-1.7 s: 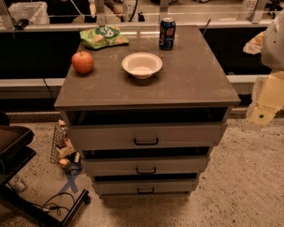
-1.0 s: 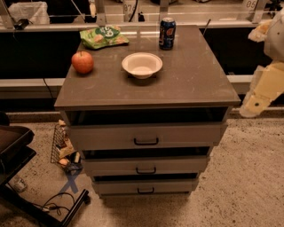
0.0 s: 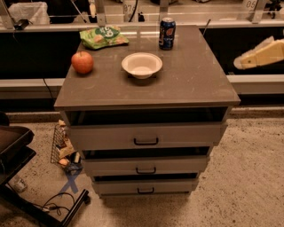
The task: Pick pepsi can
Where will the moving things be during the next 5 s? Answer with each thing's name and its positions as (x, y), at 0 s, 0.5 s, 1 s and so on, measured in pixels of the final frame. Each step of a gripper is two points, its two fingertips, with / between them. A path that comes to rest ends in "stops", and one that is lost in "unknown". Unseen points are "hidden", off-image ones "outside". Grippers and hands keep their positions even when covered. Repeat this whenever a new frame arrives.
robot gripper: (237, 65)/(238, 60) (236, 59)/(237, 55) (225, 44)/(227, 40) (208, 23)/(210, 19) (187, 9)/(190, 7) (190, 8)/(193, 5) (185, 16)/(187, 14) (176, 28)/(179, 24) (170, 31)/(174, 27) (167, 33)/(171, 28) (163, 32)/(167, 27)

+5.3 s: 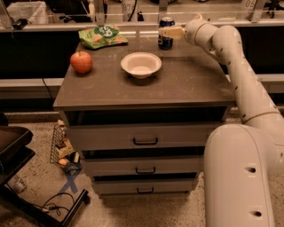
blue Pepsi can: (167, 34) (167, 34) (167, 34) (167, 34) (167, 34) (167, 34) (167, 34) (162, 34) (159, 35) (158, 35) (163, 30)
robot gripper: (159, 32)/(164, 27) (157, 32)/(162, 27) (154, 32)/(161, 27) (152, 33)/(158, 27) (149, 34)/(155, 28) (147, 35)/(153, 29) (146, 35)/(151, 30) (149, 33)/(153, 29) (150, 32)/(152, 29) (149, 32)/(151, 29) (154, 27)/(156, 24)

